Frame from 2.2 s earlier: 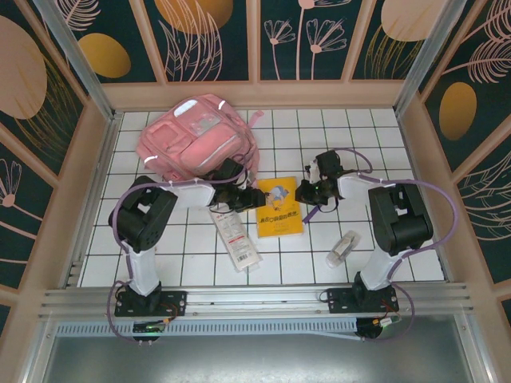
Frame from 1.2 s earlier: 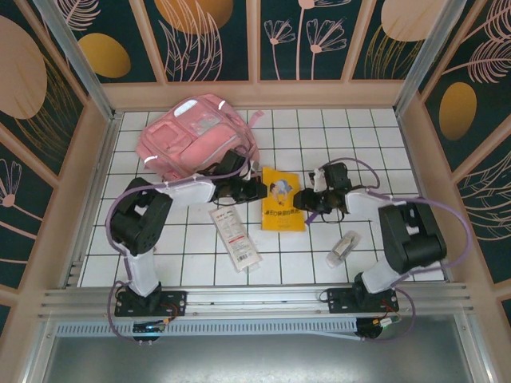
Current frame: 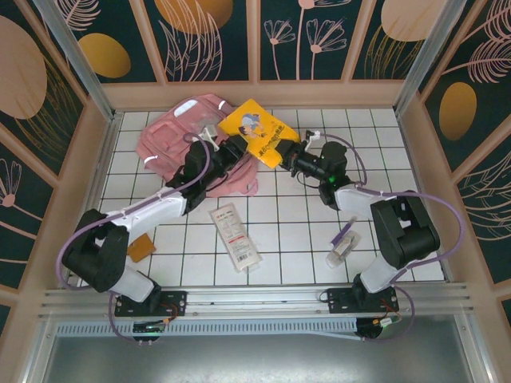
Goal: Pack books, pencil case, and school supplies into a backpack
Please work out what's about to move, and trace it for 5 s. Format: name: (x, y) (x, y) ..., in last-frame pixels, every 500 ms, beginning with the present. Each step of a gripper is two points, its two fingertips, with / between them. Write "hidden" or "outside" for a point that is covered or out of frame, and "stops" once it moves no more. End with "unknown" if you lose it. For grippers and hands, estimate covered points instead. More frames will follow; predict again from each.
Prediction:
yellow book: (259, 133) (283, 126) (277, 150) (244, 150) (231, 151) (226, 153) hidden hidden hidden hidden hidden
pink backpack: (200, 144) (200, 144) (201, 145) (221, 152) (228, 157) (230, 160) (228, 159) (224, 157) (228, 158) (229, 152) (235, 149)
left gripper: (245, 142)/(241, 144) (243, 161)/(236, 153) (237, 150)/(232, 146) (232, 124)/(230, 121) (234, 122)/(232, 118) (240, 127)/(236, 122) (256, 164)/(248, 152) (260, 208)/(255, 191) (206, 171)/(204, 175) (208, 172)/(206, 176) (211, 171)/(209, 174)
right gripper: (277, 146)/(280, 160) (295, 141)/(298, 147) (291, 158)/(294, 162) (256, 153)/(259, 158) (249, 148)/(253, 158) (256, 148)/(262, 162) (292, 171)/(305, 187) (311, 190)/(331, 206) (255, 179)/(258, 182) (267, 162)/(270, 165) (259, 176)/(262, 171)

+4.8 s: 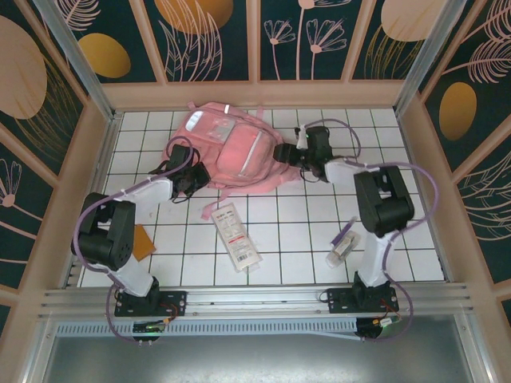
pink backpack: (230, 148) (242, 149) (246, 147) (245, 144) (246, 140) (245, 141) (245, 142) (244, 142) (242, 145) (241, 147) (239, 149)
left gripper: (209, 173)/(207, 176) (214, 168)/(212, 172) (216, 166)/(213, 169) (218, 163)/(216, 166) (221, 162)/(219, 165) (221, 164)/(218, 167) (221, 167)/(218, 170) (220, 168)/(217, 171) (216, 165)/(214, 169) (213, 163)/(210, 167) (210, 163)/(208, 166)
right gripper: (275, 152)/(278, 156) (236, 212)/(237, 195) (224, 200)/(227, 196) (224, 195)/(226, 191) (224, 188)/(227, 185) (226, 187)/(228, 184) (227, 187)/(228, 183) (230, 186)/(232, 183) (243, 188)/(245, 184) (256, 189)/(258, 186) (267, 190)/(270, 186)

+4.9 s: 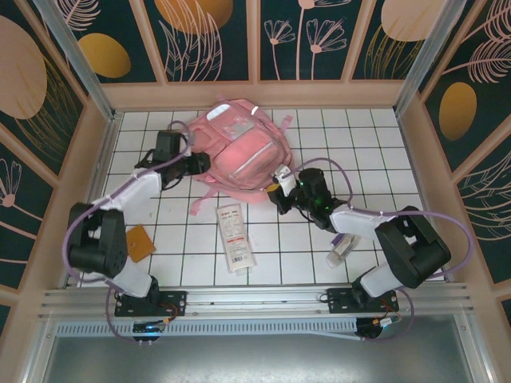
pink backpack: (240, 149) (235, 151) (230, 152) (225, 153) (222, 157) (221, 158) (224, 162) stops
left gripper: (210, 161)/(208, 165) (212, 172)/(210, 171) (214, 183)/(213, 176) (216, 194)/(216, 182) (237, 196)/(236, 185) (241, 194)/(240, 186) (232, 209)/(234, 200) (233, 203)/(233, 191) (236, 192)/(233, 176) (240, 183)/(236, 172) (236, 173)/(234, 167)
right gripper: (267, 191)/(269, 187) (270, 187)/(272, 183) (274, 184)/(275, 179) (277, 180)/(279, 176) (257, 189)/(259, 185) (263, 185)/(266, 181) (276, 169)/(278, 166) (291, 166)/(294, 167) (307, 167)/(311, 171) (300, 172)/(312, 167) (282, 170)/(292, 157)

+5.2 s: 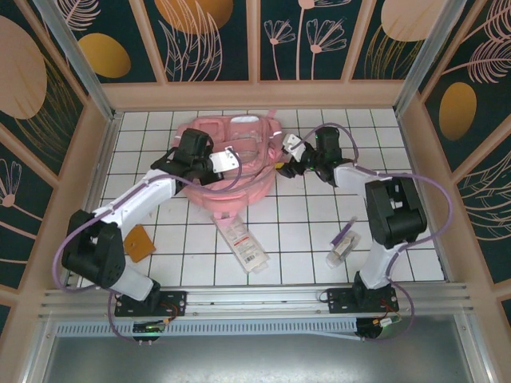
pink backpack: (228, 163) (232, 172) (235, 179) (237, 181) (239, 180) (241, 179) (242, 177) (243, 175) (244, 173) stops
left gripper: (233, 168)/(232, 164) (230, 180)/(229, 175) (228, 188)/(228, 184) (228, 190)/(228, 185) (228, 188)/(228, 183) (228, 187)/(228, 182) (228, 185)/(228, 180) (227, 181)/(225, 177) (226, 178)/(223, 174) stops
right gripper: (275, 167)/(282, 153) (277, 172)/(281, 160) (279, 178)/(281, 165) (280, 180)/(282, 170) (282, 176)/(284, 172) (285, 174)/(286, 170) (283, 177)/(283, 172) (265, 198)/(263, 188) (251, 213)/(248, 199) (257, 204)/(255, 193) (263, 196)/(262, 186)

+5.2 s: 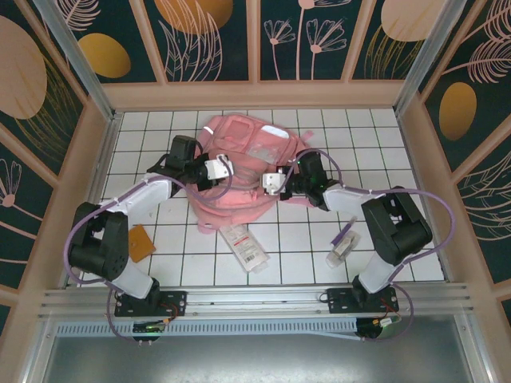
pink backpack: (244, 170) (240, 166) (238, 164) (237, 164) (237, 164) (238, 164) (247, 161) (252, 159) (252, 160) stops
left gripper: (226, 176)/(224, 171) (237, 176)/(235, 176) (245, 177)/(242, 180) (242, 182)/(239, 182) (240, 186)/(236, 185) (237, 191)/(233, 187) (234, 194)/(230, 188) (240, 194)/(236, 190) (247, 192)/(243, 190) (235, 192)/(232, 190) (225, 192)/(223, 189)
right gripper: (265, 192)/(265, 184) (256, 184)/(257, 177) (248, 178)/(249, 173) (244, 180)/(246, 176) (241, 183)/(242, 179) (242, 184)/(243, 180) (257, 179)/(258, 175) (265, 176)/(266, 173) (263, 180)/(265, 173) (263, 185)/(266, 169) (263, 189)/(267, 167)

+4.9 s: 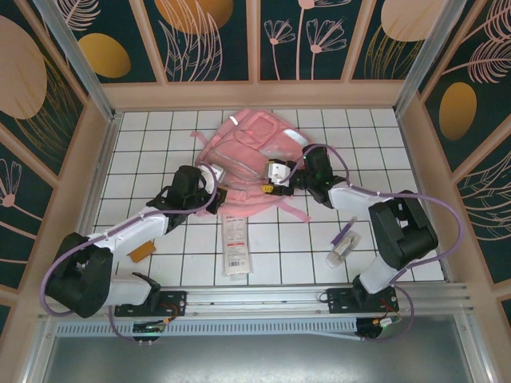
pink backpack: (252, 163) (255, 165) (257, 167) (261, 170) (263, 172) (264, 172) (266, 173) (266, 175) stops
clear labelled stationery packet: (236, 243) (232, 244) (229, 246) (225, 244) stops
left gripper: (226, 192)/(224, 189) (222, 193)/(220, 189) (218, 193)/(216, 189) (222, 189)/(216, 182) (233, 196)/(225, 185) (240, 199)/(232, 189) (237, 192)/(232, 187) (236, 194)/(234, 188) (243, 198)/(240, 193) (248, 204)/(244, 198) (248, 200)/(245, 196)
right gripper: (263, 188)/(267, 167) (262, 190)/(266, 166) (261, 193)/(265, 165) (254, 193)/(255, 178) (251, 189)/(252, 184) (252, 188)/(253, 184) (256, 188)/(256, 184) (260, 188)/(260, 184) stops

